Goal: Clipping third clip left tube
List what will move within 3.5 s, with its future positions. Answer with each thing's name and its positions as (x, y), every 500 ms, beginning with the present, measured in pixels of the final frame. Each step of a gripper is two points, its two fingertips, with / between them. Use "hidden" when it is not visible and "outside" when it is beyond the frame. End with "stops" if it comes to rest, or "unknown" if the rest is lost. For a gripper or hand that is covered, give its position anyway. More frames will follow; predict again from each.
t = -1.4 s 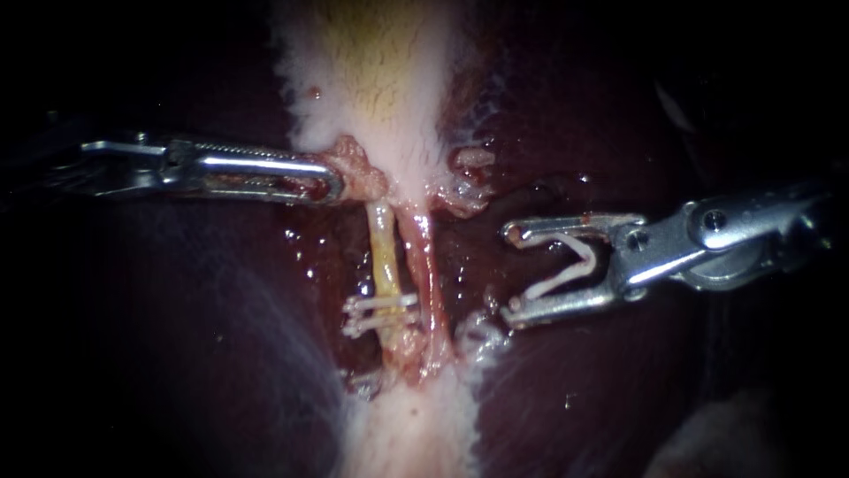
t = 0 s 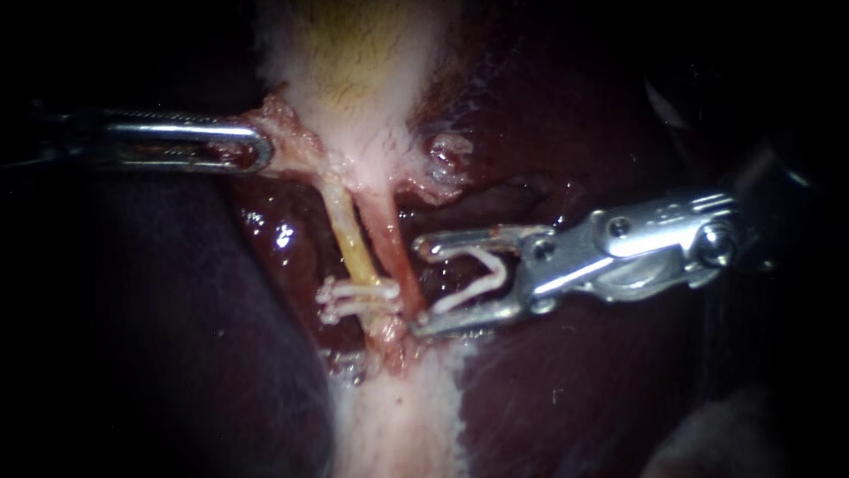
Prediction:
white surgical clip: (468, 279) (428, 259) (388, 239) (364, 229) (351, 225) (340, 220) (336, 211) (332, 202)
right gripper: (415, 247)/(414, 327) (378, 229)/(376, 306) (340, 210)/(338, 285) (318, 202)/(313, 274) (306, 201)/(297, 271) (295, 199)/(284, 264) (289, 201)/(282, 241) (284, 202)/(280, 219)

